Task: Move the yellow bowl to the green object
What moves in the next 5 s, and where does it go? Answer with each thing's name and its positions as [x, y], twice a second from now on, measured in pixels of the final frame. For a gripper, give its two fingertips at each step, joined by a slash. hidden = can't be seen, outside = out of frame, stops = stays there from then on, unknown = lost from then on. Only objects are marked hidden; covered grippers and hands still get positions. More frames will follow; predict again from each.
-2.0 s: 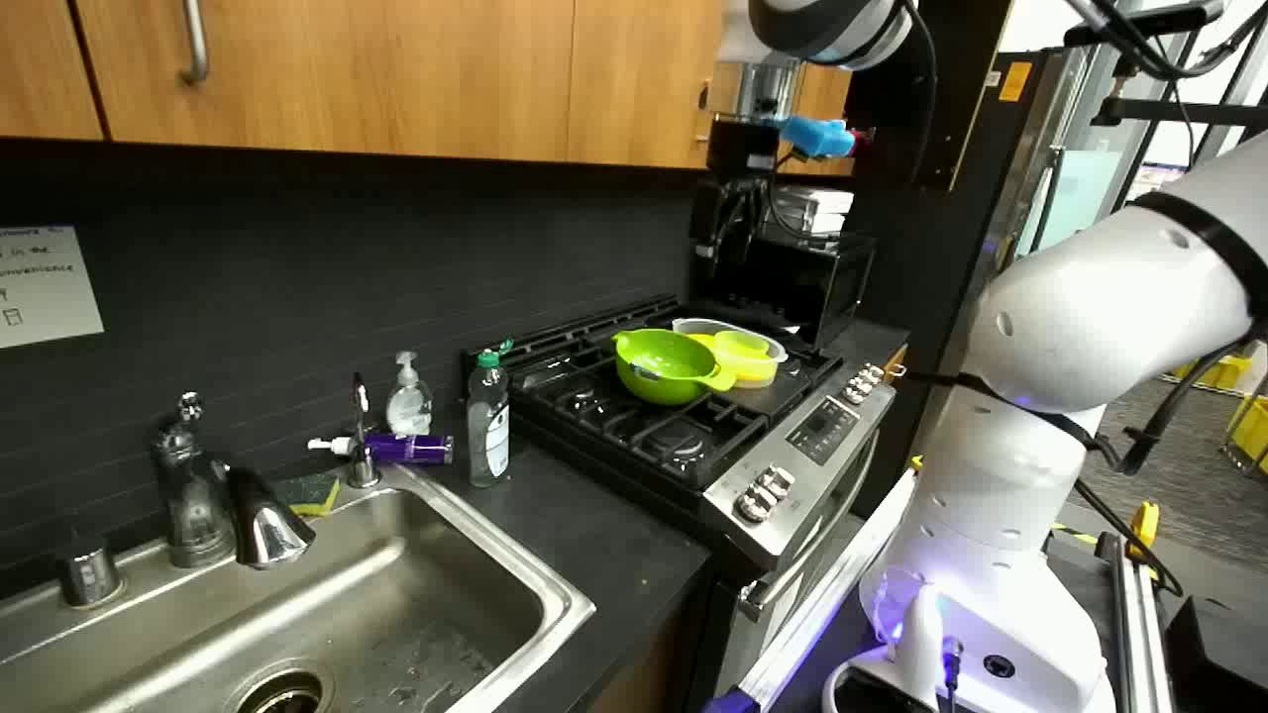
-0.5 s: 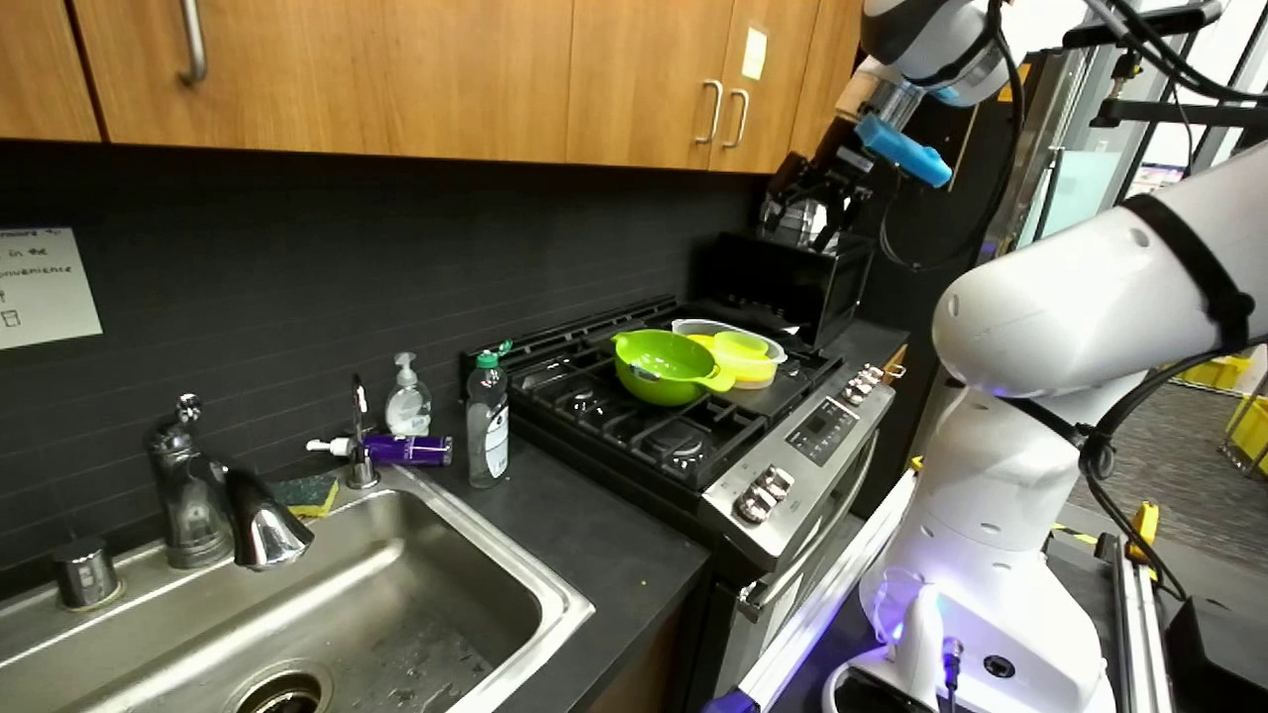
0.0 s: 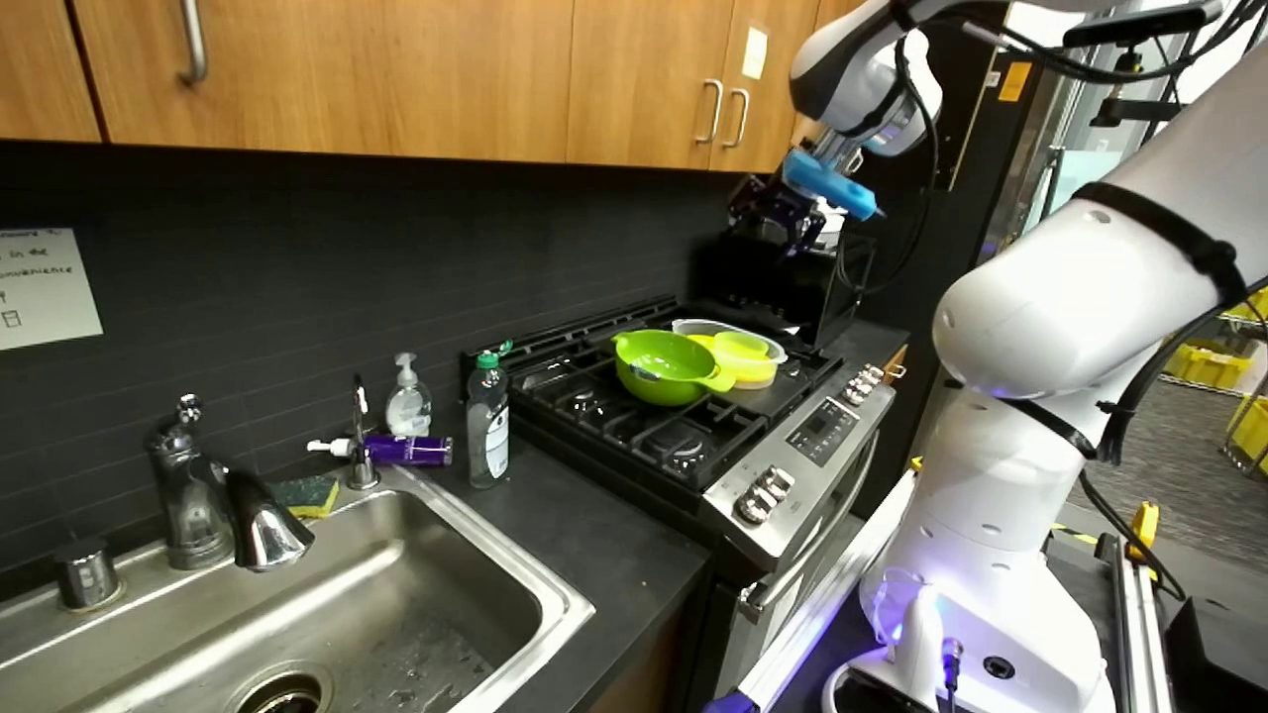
gripper: [773, 264]/[728, 242] [786, 272]/[743, 247] [807, 251]/[770, 220] [792, 239]/[762, 205] [779, 272]/[748, 248] [812, 293]/[779, 275] [792, 295]/[757, 281] [778, 310]/[744, 299] [777, 316]/[743, 306] [770, 336]/[736, 329] [767, 335]/[735, 327]

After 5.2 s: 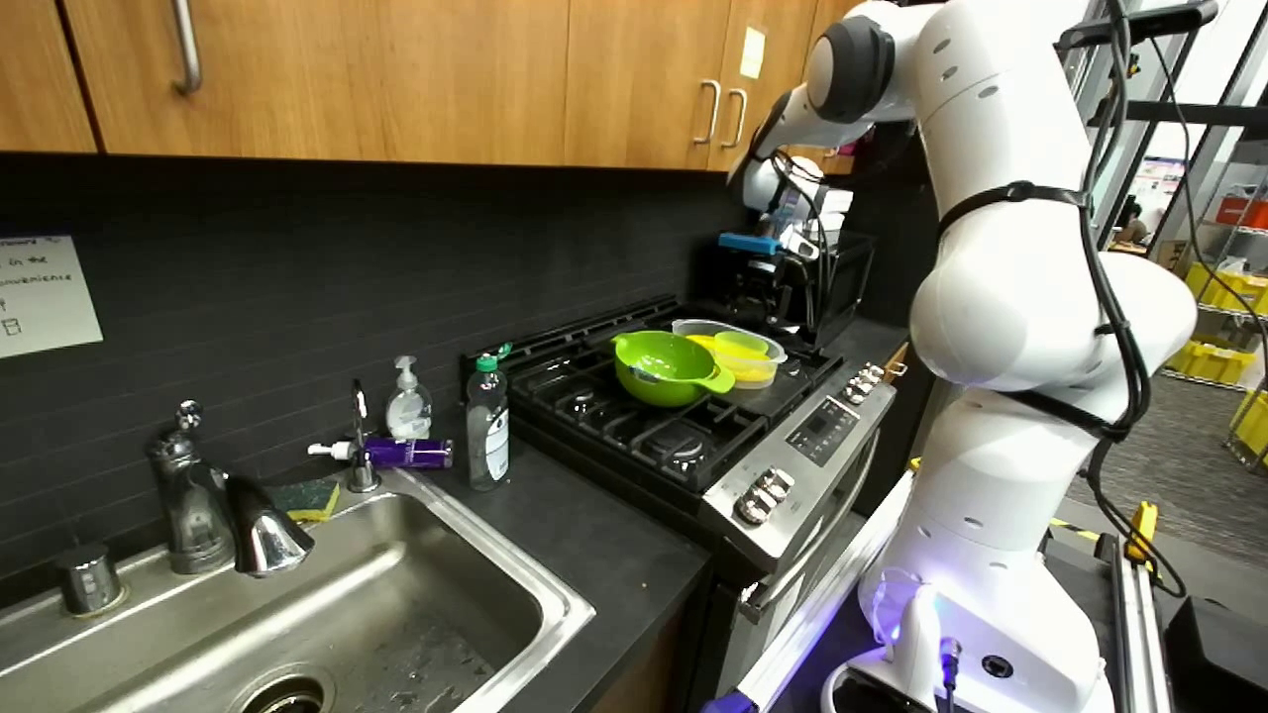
gripper: [764, 333]/[733, 323] [753, 332]/[730, 315] [763, 349]/[740, 331] [757, 343]/[738, 323] [746, 329]/[729, 307] [736, 327]/[717, 307] [738, 338]/[716, 320] [737, 343]/[716, 327] [733, 345]/[718, 333] stops

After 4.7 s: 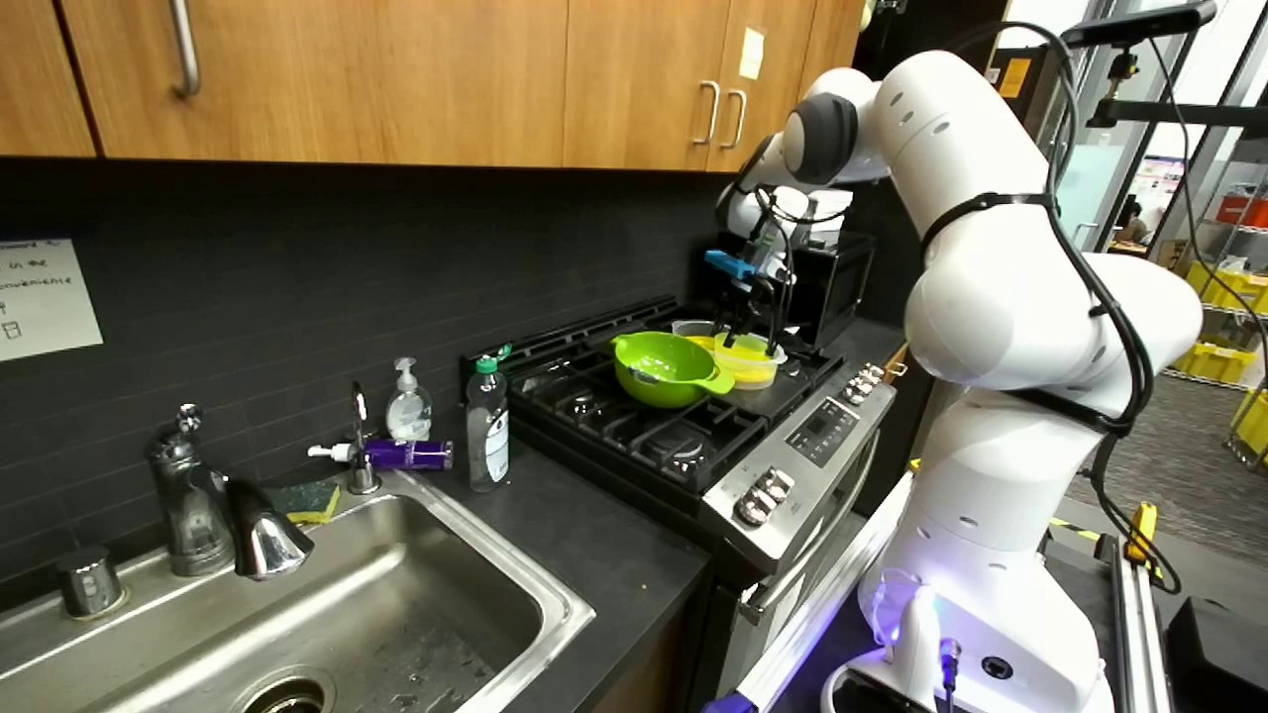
small yellow bowl: [741, 355] [738, 352] [746, 346] [765, 342] [774, 336] [780, 330] [783, 319] [784, 306] [789, 302] [812, 308] [816, 306]
gripper: [728, 345]/[716, 336] [722, 341]/[720, 340] [734, 333]/[733, 332] [753, 328]/[752, 328] [760, 321]/[759, 321] [767, 313]/[766, 313] [764, 307]/[763, 306] [759, 295]/[758, 294] [760, 291]/[758, 290] [798, 295]/[796, 294] [791, 290]/[790, 289]

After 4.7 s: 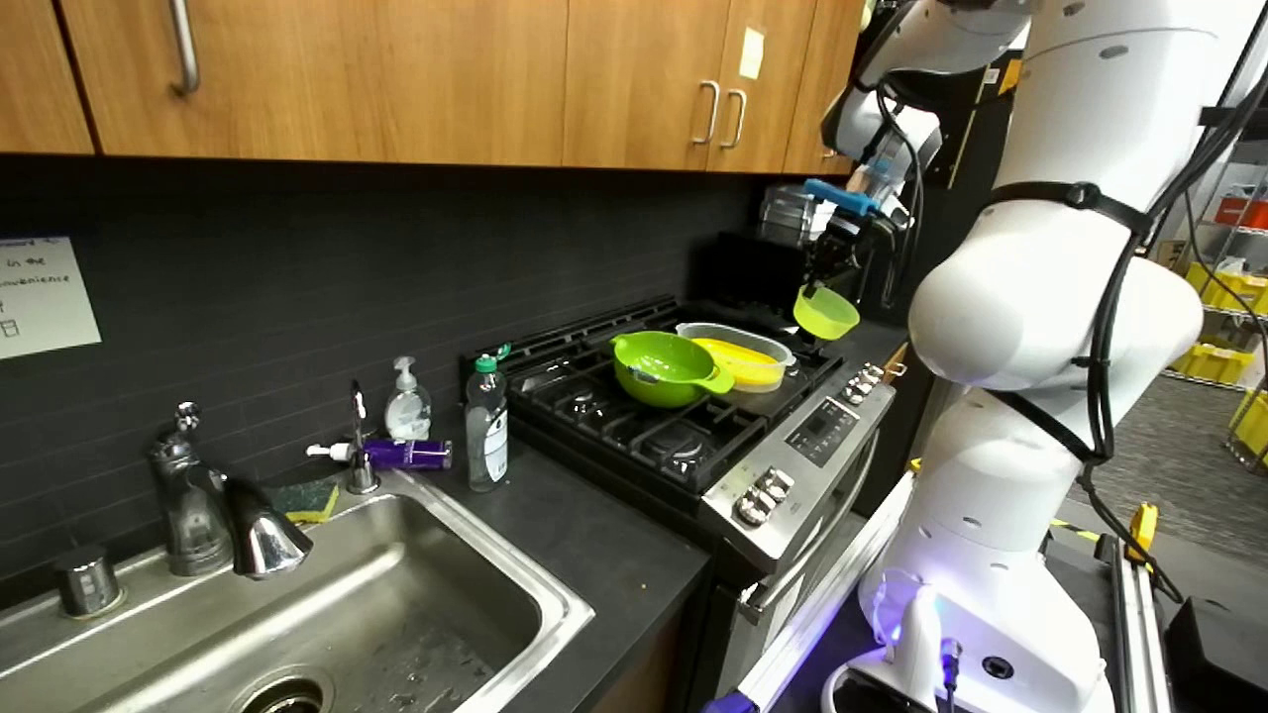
small yellow bowl: [826, 313] [806, 300] [787, 286] [784, 285] [790, 292] [795, 297] [774, 276] [742, 248] [720, 230] [702, 224] [695, 226]
gripper: [807, 296]/[806, 295] [775, 281]/[773, 280] [755, 270]/[754, 270] [757, 274]/[755, 273] [762, 278]/[761, 278] [771, 287]/[770, 286] [752, 272]/[750, 272] [711, 244]/[709, 244] [688, 234]/[686, 234] [668, 230]/[666, 231] [664, 236]/[663, 236]

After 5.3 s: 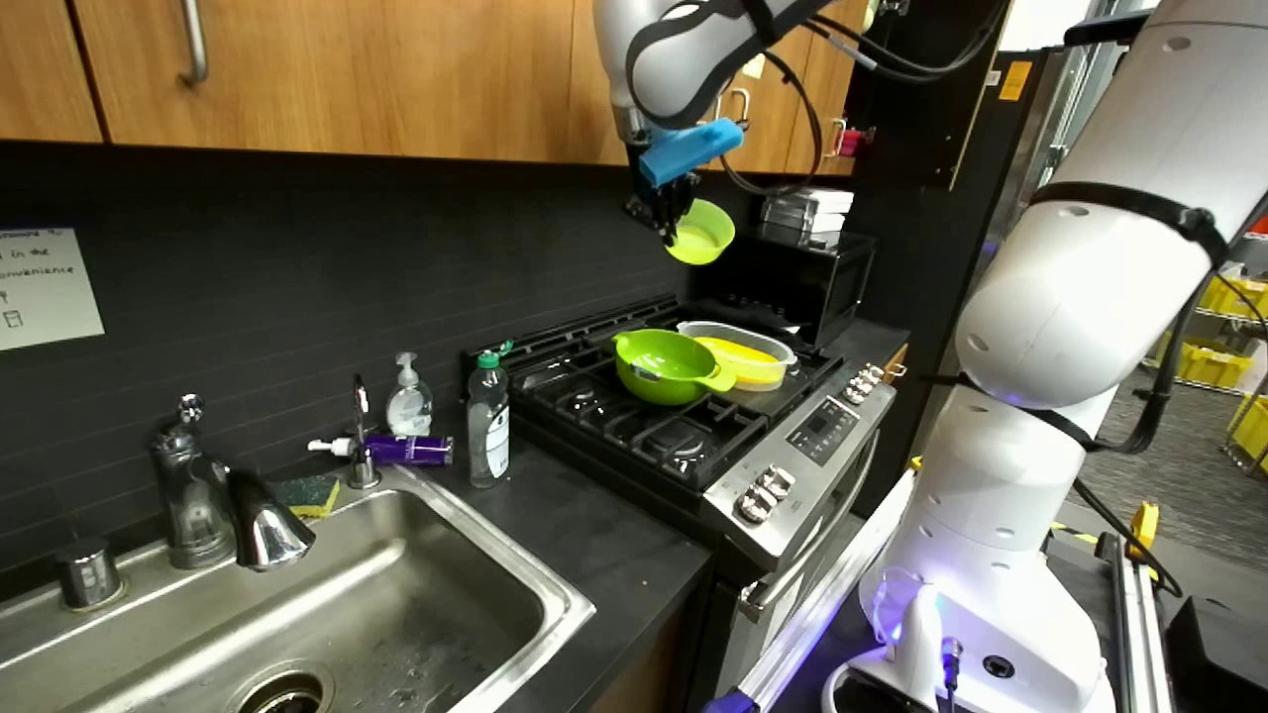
small yellow bowl: [699, 232] [703, 241] [697, 248] [700, 252] [703, 259] [702, 274] [689, 329] [675, 370] stops
gripper: [671, 243]/[669, 244] [680, 255]/[678, 256] [678, 261]/[677, 262] [683, 264]/[682, 265] [688, 272]/[688, 274] [690, 288]/[689, 289] [689, 292]/[687, 294] [690, 280]/[680, 297] [691, 264]/[671, 292] [729, 240]/[694, 263] [773, 249]/[728, 260]

